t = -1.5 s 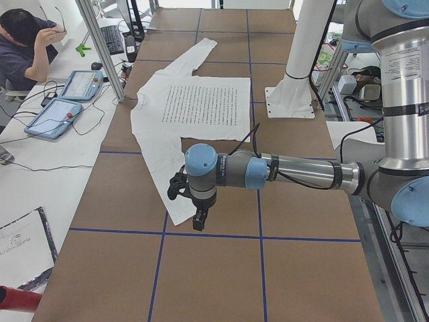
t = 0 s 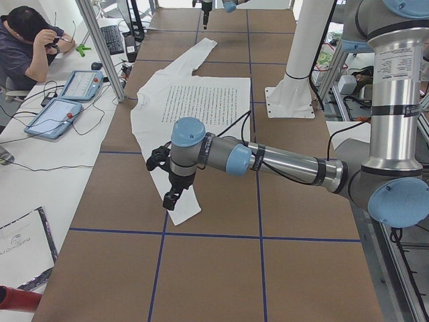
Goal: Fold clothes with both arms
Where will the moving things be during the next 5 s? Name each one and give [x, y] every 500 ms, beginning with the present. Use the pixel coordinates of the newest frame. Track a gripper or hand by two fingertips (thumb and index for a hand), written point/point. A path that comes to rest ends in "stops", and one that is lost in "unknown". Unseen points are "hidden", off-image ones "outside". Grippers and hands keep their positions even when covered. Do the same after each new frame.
hand on the left: [54, 37]/[56, 33] [54, 37]/[56, 33] [53, 37]/[55, 33] [53, 38]/[55, 34] [56, 41]/[58, 37] [51, 38]/[53, 34] [39, 31]/[41, 26] [34, 27]/[35, 21] [39, 26]/[39, 20] [45, 26]/[44, 19] [51, 29]/[52, 23]
hand on the right: [56, 43]/[52, 46] [57, 42]/[54, 45] [58, 41]/[55, 44] [59, 41]/[57, 44] [61, 41]/[58, 43] [59, 35]/[57, 36] [55, 25]/[55, 23] [53, 19]/[53, 14] [53, 18]/[52, 13] [52, 18]/[51, 12] [52, 23]/[49, 19]
robot's right gripper: [206, 27]/[207, 20] [206, 39]/[209, 33] [210, 42]/[213, 37] [211, 44]/[214, 40] [213, 43]/[215, 41] [213, 41]/[213, 41] [195, 44]/[195, 44] [178, 59]/[178, 59] [175, 80]/[175, 80] [179, 95]/[179, 95] [189, 103]/[189, 103]

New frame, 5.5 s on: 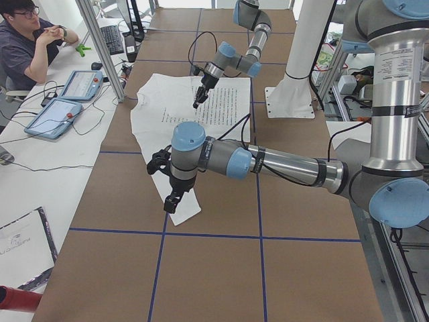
hand on the left: [58, 34]/[60, 28] [53, 30]/[52, 24] [50, 28]/[49, 22] [52, 30]/[52, 24] [56, 33]/[58, 29] [54, 32]/[54, 26] [51, 30]/[51, 24] [49, 28]/[48, 22] [49, 29]/[48, 23] [49, 30]/[49, 24] [49, 30]/[51, 26]
robot's left gripper: [172, 211]/[186, 192] [161, 203]/[176, 185] [150, 196]/[166, 178] [161, 206]/[171, 187] [177, 216]/[185, 197] [189, 215]/[196, 199] [194, 214]/[200, 199] [194, 214]/[200, 200] stops
robot's right gripper: [195, 108]/[194, 107] [193, 103]/[193, 95] [181, 73]/[182, 65] [183, 42]/[182, 35] [190, 30]/[188, 24] stops

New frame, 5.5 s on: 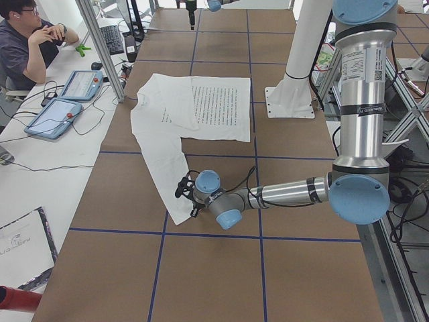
white long-sleeve shirt with text: [181, 122] [182, 121] [183, 119] [184, 117] [186, 113] [188, 109] stops
robot's left gripper: [195, 210]/[198, 204] [195, 201]/[195, 201] [189, 173]/[189, 172] [179, 131]/[179, 130] [185, 94]/[185, 94] [186, 77]/[186, 77] [192, 75]/[192, 75] [203, 74]/[203, 73] [207, 79]/[207, 75] [207, 86]/[208, 73] [201, 96]/[205, 83]
robot's right gripper: [193, 30]/[192, 23] [193, 30]/[191, 23] [193, 29]/[191, 23] [193, 29]/[191, 23] [192, 29]/[191, 23] [192, 29]/[191, 23] [192, 29]/[191, 23] [193, 29]/[191, 23] [193, 29]/[191, 23] [191, 30]/[190, 24] [188, 42]/[189, 36]

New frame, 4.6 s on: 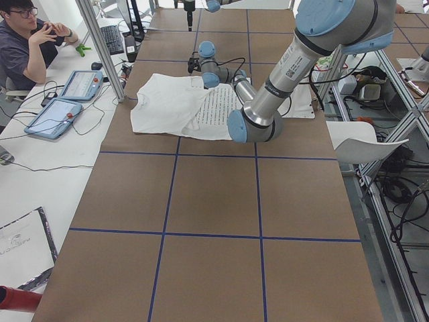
robot's left gripper: [207, 87]/[208, 74] [200, 97]/[204, 84] [188, 109]/[197, 97] [181, 118]/[191, 106] stops
robot's right gripper: [191, 31]/[190, 24] [188, 45]/[189, 38] [192, 66]/[194, 58] [193, 82]/[195, 72] [193, 92]/[196, 81] [196, 97]/[198, 86] [197, 98]/[199, 86] [199, 95]/[200, 82] [202, 82]/[201, 69] [203, 72]/[201, 59] [194, 88]/[195, 76]

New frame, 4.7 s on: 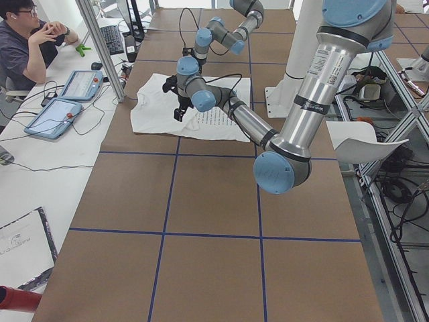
hand on the left: [47, 29]/[52, 26] [48, 31]/[54, 30] [48, 32]/[57, 33] [48, 33]/[57, 35] [54, 39]/[62, 41] [62, 46]/[69, 48] [69, 54]/[76, 56] [72, 56]/[78, 59] stops
hand on the right: [52, 26]/[46, 27] [50, 26]/[45, 28] [49, 26]/[44, 29] [49, 27]/[45, 30] [55, 32]/[52, 36] [63, 40]/[62, 44] [71, 48]/[73, 53] [74, 51]/[77, 56] stops
robot's left gripper: [180, 121]/[191, 108] [181, 121]/[191, 109] [181, 121]/[191, 109] [181, 121]/[191, 109] [181, 121]/[191, 109] [181, 121]/[191, 109] [181, 121]/[191, 109] [181, 121]/[191, 109] [181, 121]/[192, 109] [188, 122]/[197, 109] [215, 124]/[221, 111]
robot's right gripper: [199, 76]/[198, 64] [196, 94]/[197, 83] [200, 98]/[200, 90] [200, 99]/[200, 91] [200, 97]/[200, 94] [200, 94]/[200, 94] [202, 84]/[202, 84] [203, 80]/[204, 80] [202, 80]/[203, 75] [211, 70]/[211, 61] [227, 71]/[228, 62]

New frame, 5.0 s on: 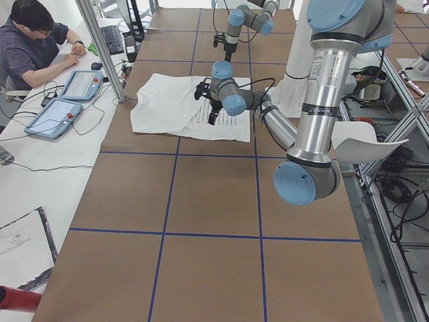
robot's left gripper: [214, 124]/[220, 111] [236, 131]/[237, 118] [242, 138]/[242, 125] [244, 141]/[244, 128] [245, 141]/[245, 130] [245, 140]/[245, 133] [245, 140]/[245, 133] [245, 135]/[245, 135] [246, 131]/[246, 131] [246, 129]/[246, 129] [248, 125]/[248, 124]
robot's right gripper: [226, 70]/[228, 62] [231, 72]/[232, 63] [231, 72]/[233, 64] [231, 72]/[233, 64] [232, 72]/[233, 64] [232, 73]/[233, 64] [232, 73]/[234, 64] [233, 73]/[234, 64] [236, 75]/[237, 66] [242, 78]/[243, 70] [244, 79]/[245, 72]

